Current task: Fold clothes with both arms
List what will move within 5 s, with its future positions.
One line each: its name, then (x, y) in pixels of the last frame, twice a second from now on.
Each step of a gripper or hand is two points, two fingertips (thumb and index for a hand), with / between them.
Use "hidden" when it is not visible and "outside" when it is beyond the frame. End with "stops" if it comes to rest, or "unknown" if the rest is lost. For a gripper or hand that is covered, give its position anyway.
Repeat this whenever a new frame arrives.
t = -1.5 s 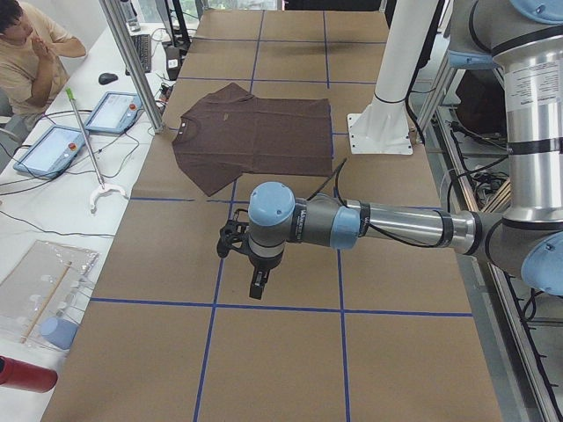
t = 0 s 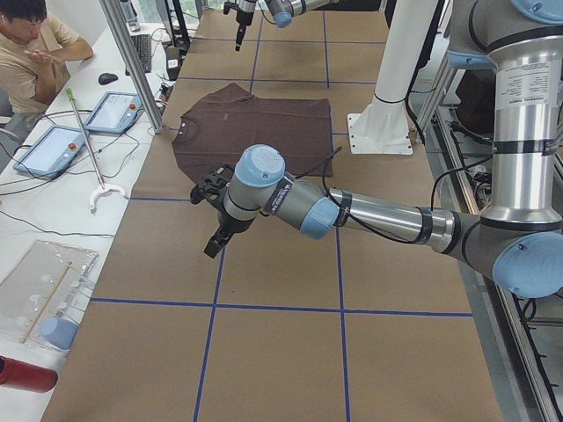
hand on the left: (34, 57)/(26, 52) (36, 57)/(27, 51) (37, 56)/(29, 51) (35, 53)/(28, 48) (33, 50)/(26, 45) (34, 49)/(26, 43) (35, 48)/(26, 41) (39, 52)/(31, 46) (45, 58)/(40, 54) (45, 56)/(45, 51) (43, 52)/(44, 47)
hand on the right: (37, 52)/(27, 52) (39, 52)/(30, 51) (42, 52)/(32, 50) (41, 49)/(31, 47) (39, 47)/(29, 43) (40, 46)/(30, 43) (41, 46)/(31, 42) (46, 48)/(39, 44) (53, 52)/(53, 47) (53, 53)/(52, 48) (50, 52)/(46, 48)
robot's left gripper: (212, 254)/(233, 229) (212, 253)/(233, 229) (213, 254)/(233, 230) (214, 255)/(235, 231) (215, 256)/(235, 232) (215, 256)/(235, 232) (215, 256)/(235, 232) (215, 256)/(235, 232) (215, 255)/(235, 231) (215, 255)/(235, 231) (206, 243)/(229, 221)
robot's right gripper: (237, 52)/(239, 46) (234, 75)/(236, 71) (236, 81)/(237, 77) (234, 84)/(235, 79) (234, 85)/(235, 80) (232, 86)/(233, 81) (232, 86)/(232, 82) (229, 84)/(229, 84) (222, 86)/(222, 86) (220, 102)/(221, 102) (221, 108)/(224, 104)

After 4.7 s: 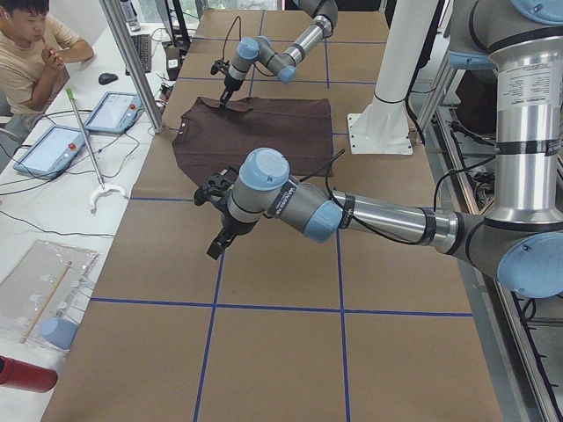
hand on the left: (44, 53)/(48, 47) (42, 52)/(41, 47) (41, 51)/(36, 46) (38, 50)/(32, 45) (36, 50)/(29, 44) (36, 46)/(31, 40) (36, 41)/(37, 34) (36, 42)/(35, 35) (35, 42)/(33, 36) (31, 43)/(26, 37) (24, 44)/(16, 38)
hand on the right: (52, 52)/(49, 48) (49, 51)/(44, 48) (47, 51)/(39, 47) (45, 50)/(36, 46) (42, 49)/(32, 45) (42, 45)/(35, 40) (44, 40)/(40, 34) (43, 40)/(38, 35) (42, 40)/(37, 36) (39, 42)/(30, 37) (33, 44)/(22, 38)
robot's left gripper: (214, 254)/(235, 230) (192, 233)/(217, 213) (180, 202)/(203, 184) (190, 188)/(198, 175) (197, 189)/(199, 181) (202, 192)/(203, 184) (206, 194)/(208, 186) (208, 197)/(210, 190) (209, 192)/(209, 192) (208, 172)/(208, 172) (216, 147)/(216, 147)
robot's right gripper: (222, 107)/(223, 107) (218, 101)/(222, 94) (218, 58)/(220, 49) (230, 29)/(228, 22) (235, 26)/(233, 19) stops

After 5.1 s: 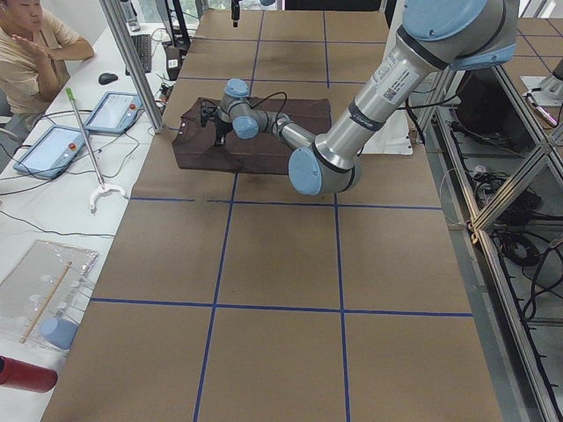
hand on the left: (22, 45)/(13, 38) (31, 43)/(23, 36) (35, 41)/(28, 35) (28, 41)/(21, 34) (29, 39)/(22, 32) (33, 36)/(28, 30) (36, 34)/(31, 28) (30, 39)/(23, 33) (29, 40)/(21, 33) (33, 37)/(27, 30) (37, 34)/(33, 26)
hand on the right: (32, 45)/(19, 39) (39, 43)/(28, 37) (43, 41)/(32, 36) (38, 42)/(27, 36) (39, 40)/(29, 34) (42, 36)/(34, 30) (43, 34)/(37, 28) (40, 40)/(30, 34) (39, 40)/(28, 34) (40, 35)/(31, 30) (42, 31)/(33, 25)
robot's left gripper: (217, 146)/(217, 146) (219, 147)/(219, 143) (231, 146)/(233, 130) (265, 151)/(268, 133) (308, 166)/(308, 148) (327, 174)/(325, 161) (327, 175)/(326, 164) (327, 176)/(326, 166) (327, 176)/(326, 168) (327, 176)/(326, 169) (326, 171)/(326, 171)
robot's right gripper: (235, 27)/(234, 19) (236, 30)/(235, 23) (253, 51)/(254, 44) (293, 77)/(295, 70) (314, 88)/(316, 81) stops

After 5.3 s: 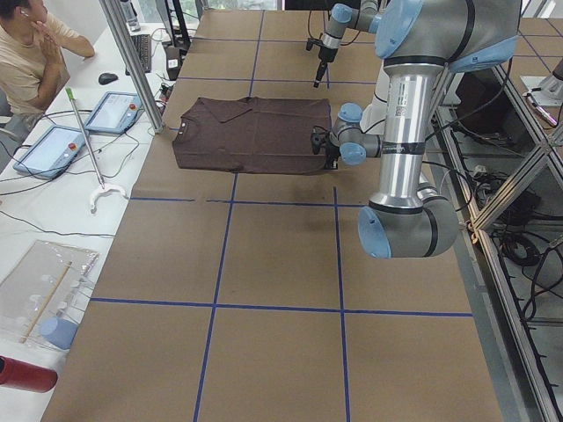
hand on the left: (40, 33)/(36, 24) (37, 36)/(32, 28) (34, 39)/(27, 32) (31, 43)/(23, 37) (37, 38)/(32, 31) (37, 42)/(32, 36) (34, 57)/(25, 53) (32, 72)/(22, 71) (35, 68)/(29, 64) (37, 64)/(36, 57) (42, 64)/(39, 59)
hand on the right: (43, 28)/(34, 22) (41, 32)/(31, 26) (40, 36)/(29, 31) (38, 39)/(26, 35) (44, 36)/(36, 31) (44, 41)/(35, 36) (44, 50)/(35, 51) (51, 58)/(47, 66) (55, 54)/(52, 61) (59, 50)/(57, 56) (59, 48)/(58, 56)
robot's left gripper: (326, 168)/(326, 168) (324, 162)/(324, 161) (320, 160)/(320, 160) (320, 160)/(320, 159) (320, 160)/(320, 159) (319, 159)/(319, 159) (319, 158)/(319, 157) (330, 130)/(330, 130) (329, 113)/(329, 113) (280, 113)/(280, 113) (236, 117)/(236, 117)
robot's right gripper: (315, 87)/(318, 80) (317, 92)/(320, 86) (321, 96)/(324, 90) (323, 100)/(325, 94) (325, 101)/(327, 96) (327, 102)/(327, 100) (326, 99)/(326, 99) (334, 70)/(334, 70) (335, 48)/(335, 47) (306, 43)/(307, 43) (270, 51)/(270, 51)

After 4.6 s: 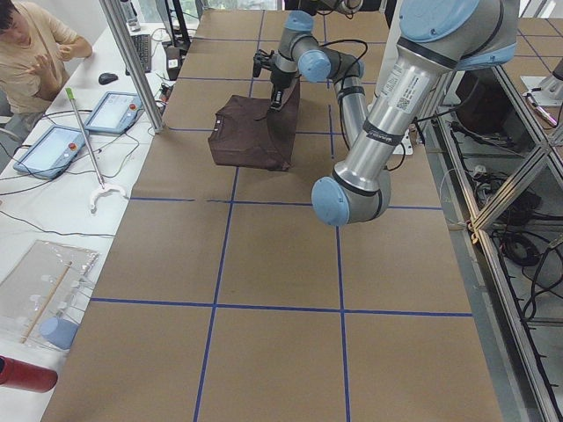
dark brown T-shirt: (255, 129) (252, 130) (248, 132) (247, 132) (246, 133) (246, 133) (246, 133) (246, 133) (246, 133) (245, 135) (243, 141)
hand on the left: (38, 63)/(37, 56) (43, 64)/(40, 60) (47, 65)/(43, 63) (50, 62)/(51, 59) (53, 59)/(60, 53) (54, 59)/(60, 54) (54, 60)/(59, 56) (53, 57)/(58, 52) (55, 59)/(61, 54) (54, 55)/(59, 50) (47, 42)/(51, 36)
robot's left gripper: (273, 113)/(273, 113) (231, 119)/(231, 119) (209, 139)/(209, 139) (204, 155)/(204, 155) (211, 163)/(215, 154) (232, 172)/(239, 155) (259, 175)/(261, 164) (269, 176)/(269, 165) (271, 176)/(271, 166) (272, 172)/(273, 167) (272, 168)/(272, 168)
robot's right gripper: (301, 43)/(301, 43) (265, 54)/(265, 54) (239, 73)/(239, 73) (231, 86)/(231, 85) (230, 89)/(233, 85) (232, 82)/(237, 73) stops

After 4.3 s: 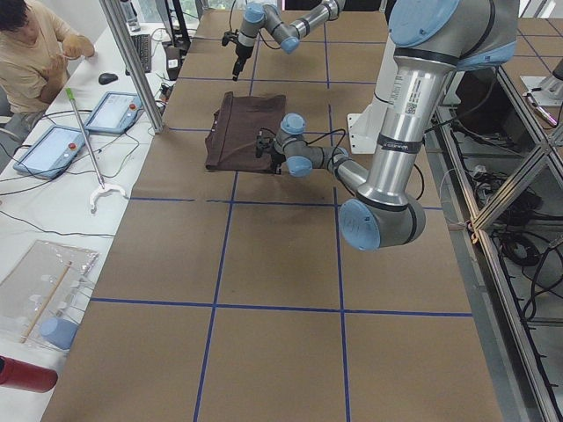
dark brown T-shirt: (246, 133) (244, 139) (241, 145) (234, 151) (223, 158) (221, 159) (221, 159) (221, 159) (221, 159) (224, 157) (228, 155)
hand on the left: (56, 60)/(62, 55) (50, 47)/(54, 41) (43, 34)/(46, 27) (39, 29)/(41, 23) (37, 34)/(39, 27) (38, 35)/(39, 29) (38, 34)/(40, 27) (42, 37)/(45, 31) (53, 52)/(59, 46) (56, 56)/(63, 51) (55, 57)/(61, 52)
robot's left gripper: (272, 173)/(272, 167) (272, 168)/(272, 168) (256, 178)/(256, 178) (200, 190)/(200, 190) (168, 192)/(169, 191) (166, 199)/(175, 185) (168, 200)/(179, 183) stops
robot's right gripper: (235, 80)/(240, 71) (235, 81)/(240, 72) (235, 81)/(241, 72) (234, 81)/(240, 73) (236, 87)/(242, 79) (232, 106)/(238, 99) (226, 120)/(231, 115) (227, 125)/(231, 120) (228, 129)/(232, 124) stops

